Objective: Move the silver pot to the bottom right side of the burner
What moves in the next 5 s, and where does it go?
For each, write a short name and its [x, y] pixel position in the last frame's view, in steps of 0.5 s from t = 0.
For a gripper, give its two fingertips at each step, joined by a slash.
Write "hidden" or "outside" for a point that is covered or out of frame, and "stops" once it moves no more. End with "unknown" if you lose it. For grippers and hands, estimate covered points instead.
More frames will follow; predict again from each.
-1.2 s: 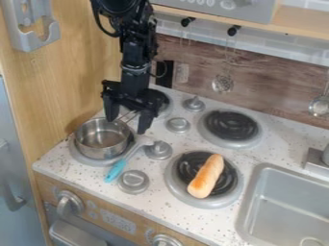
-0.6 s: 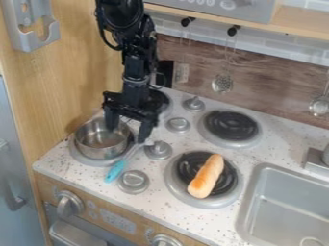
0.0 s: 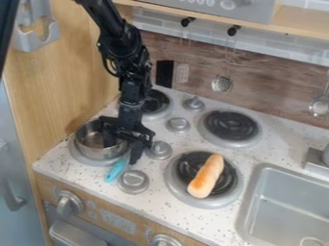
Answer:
silver pot: [102, 138] [105, 138] [129, 114] [169, 106] [194, 118] [227, 116] [231, 117] [235, 119] stops
black robot gripper: [107, 150]/[132, 164] [121, 150]/[130, 157] [143, 125]/[151, 130] [186, 118]/[192, 124] [210, 128]/[216, 134] [243, 127]/[249, 133] [243, 130]/[250, 137] [244, 134]/[252, 141] [230, 125]/[253, 138] [213, 113]/[243, 126] [184, 116]/[214, 130]

